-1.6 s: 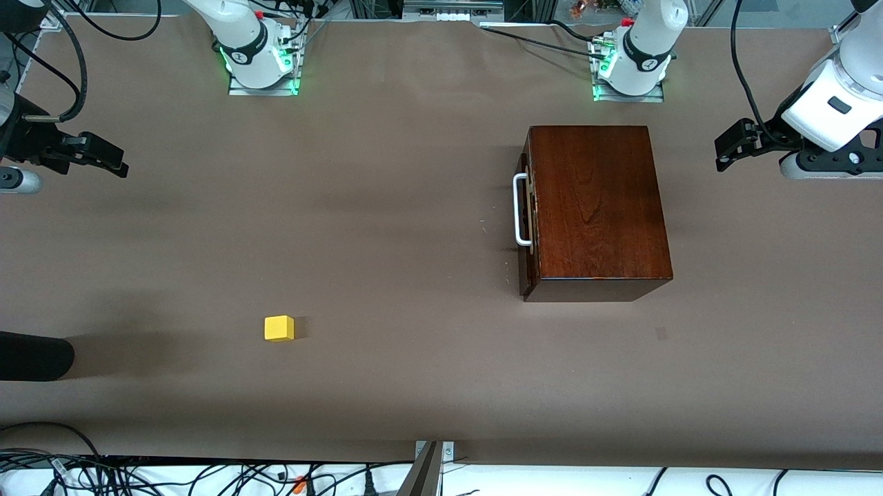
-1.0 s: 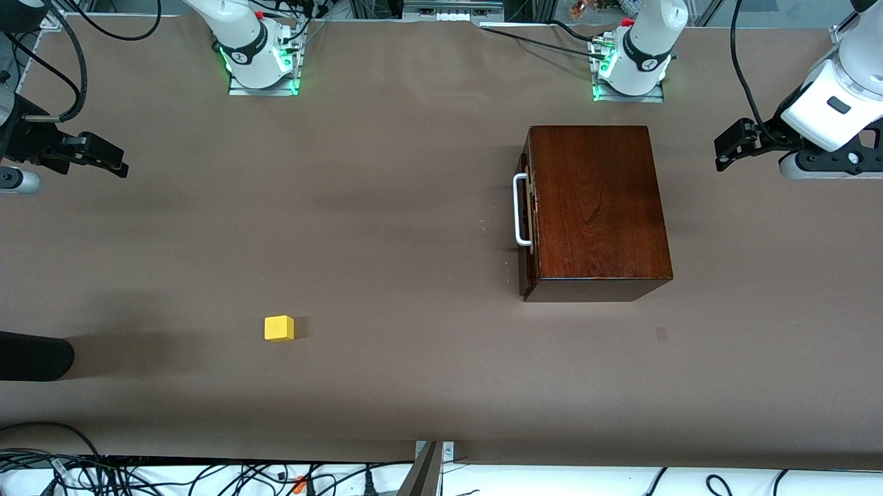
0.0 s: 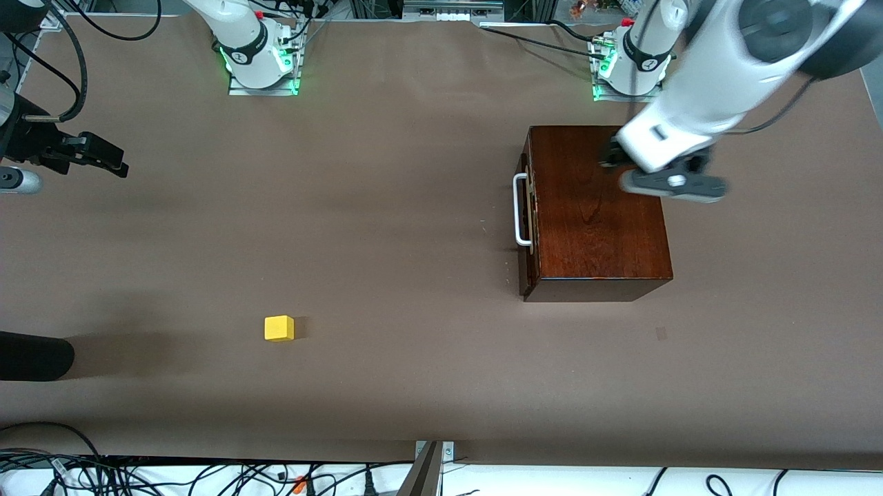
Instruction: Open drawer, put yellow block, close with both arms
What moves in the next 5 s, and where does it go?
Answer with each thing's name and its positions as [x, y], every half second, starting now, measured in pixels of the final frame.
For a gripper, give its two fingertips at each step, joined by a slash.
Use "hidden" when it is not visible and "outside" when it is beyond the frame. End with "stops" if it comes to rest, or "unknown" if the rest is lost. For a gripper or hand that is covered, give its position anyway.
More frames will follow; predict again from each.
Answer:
wooden drawer with white handle: [582, 211] [582, 211] [582, 211] [582, 211] [582, 211] [581, 211] [576, 211] [564, 211] [553, 211] [545, 211] [543, 211]
robot's left gripper: [605, 170]/[658, 178] [511, 195]/[557, 205] [482, 205]/[523, 211] [477, 206]/[517, 209] [485, 209]/[524, 210] [482, 209]/[520, 210] [474, 209]/[512, 209] [462, 210]/[500, 209] [448, 210]/[486, 209] [441, 211]/[479, 210] [440, 211]/[478, 210]

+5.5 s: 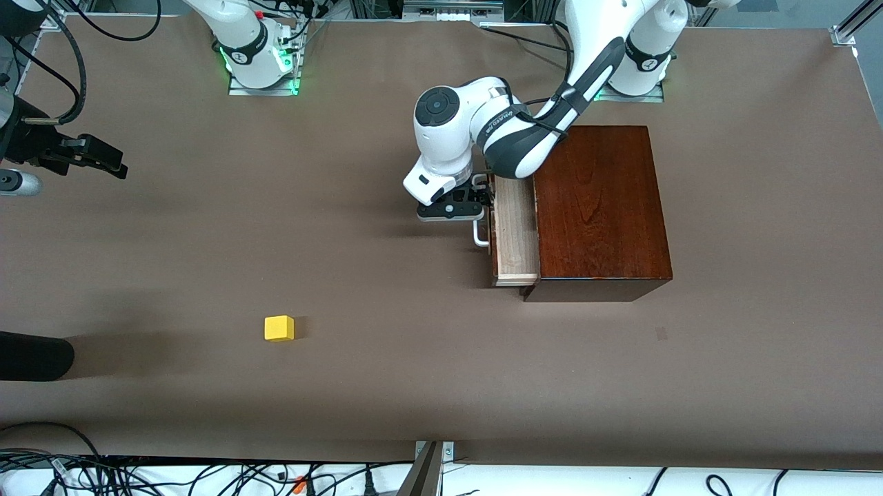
yellow block: [279, 328] [279, 328] [279, 328] [279, 328] [279, 328] [279, 328] [279, 328] [281, 327] [251, 287] [287, 225] [381, 170]
robot's left gripper: [437, 212]/[475, 210] [431, 211]/[471, 210] [444, 205]/[487, 203] [510, 197]/[563, 195] [654, 189]/[713, 199] [741, 165]/[801, 171] [748, 165]/[808, 171] stops
robot's right gripper: [69, 170]/[122, 174] [70, 179]/[124, 182] [118, 231]/[171, 229] [189, 258]/[240, 257] [213, 301]/[258, 302] [238, 336]/[277, 336] [253, 338]/[291, 338] [269, 332]/[293, 331] [241, 304]/[265, 304] [255, 223]/[282, 229] [369, 158]/[389, 176]

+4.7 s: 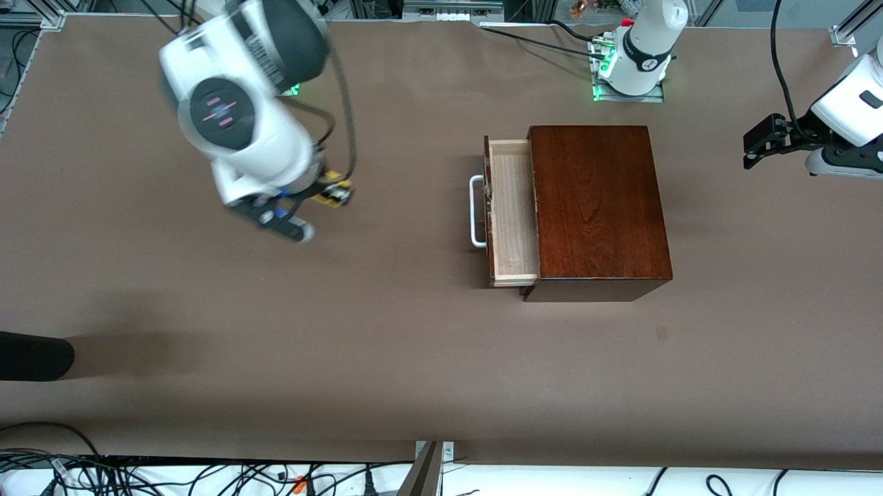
yellow block: [331, 189] [430, 152] [489, 153] [498, 164] [506, 177] [510, 185] stops
robot's left gripper: [748, 164]/[810, 170] [748, 164]/[809, 170] [748, 164]/[809, 170] [750, 163]/[811, 168] [753, 157]/[816, 163] [751, 156]/[814, 162] [742, 156]/[805, 163] [739, 153]/[800, 160] [695, 159]/[752, 170] [550, 167]/[588, 197] [477, 178]/[485, 222]
robot's right gripper: [316, 185]/[341, 198] [418, 144]/[433, 165] [482, 142]/[487, 165] [503, 155]/[504, 178] [504, 169]/[505, 190] [505, 173]/[507, 202] [481, 155]/[485, 196] [354, 166]/[377, 209] [172, 176]/[217, 200] [87, 182]/[138, 186] [62, 179]/[117, 182]

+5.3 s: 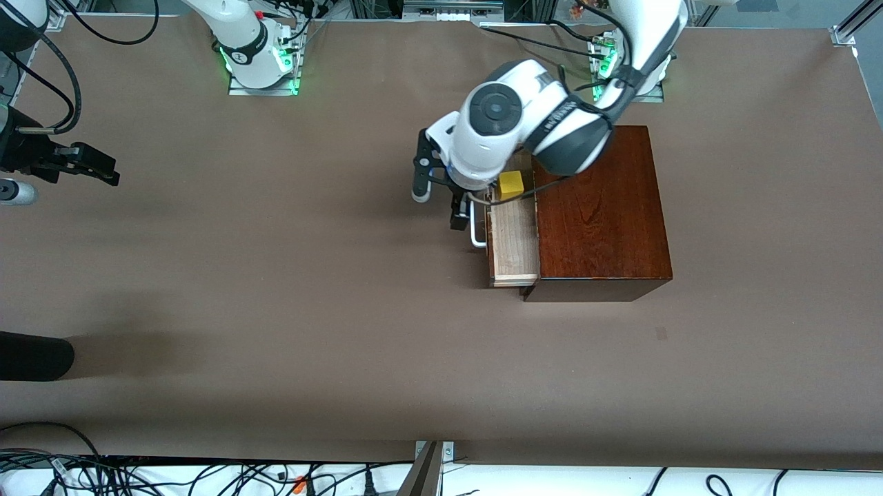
wooden drawer with white handle: [538, 211] [538, 211] [538, 211] [538, 211] [538, 211] [547, 211] [564, 211] [576, 211] stops
robot's left gripper: [459, 181]/[456, 221] [466, 192]/[458, 228] [465, 195]/[456, 230] [464, 194]/[455, 229] [464, 196]/[454, 230] [473, 195]/[463, 230] [490, 197]/[481, 233] [501, 203]/[493, 239] [506, 203]/[497, 240] [509, 205]/[501, 243] [508, 193]/[517, 236]

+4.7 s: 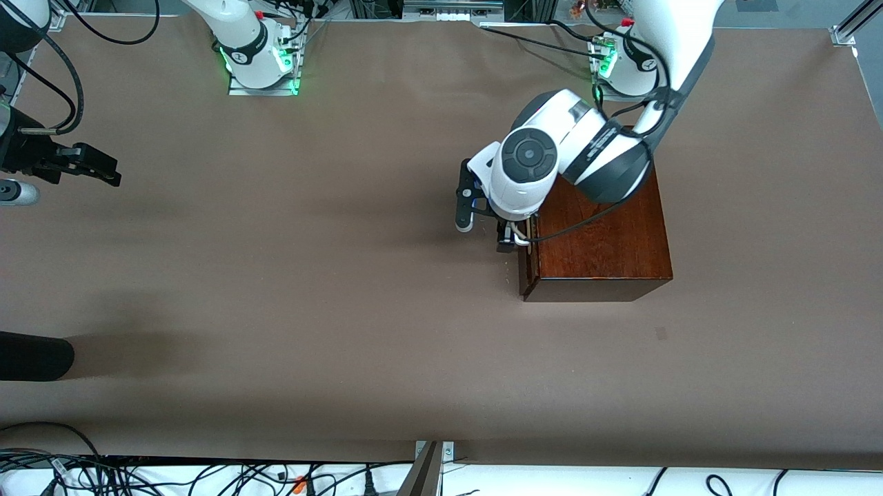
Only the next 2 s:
robot's left gripper: [506, 200]/[503, 241] [529, 178]/[551, 221] [607, 177]/[649, 213] [707, 172]/[768, 185] [730, 168]/[788, 177]

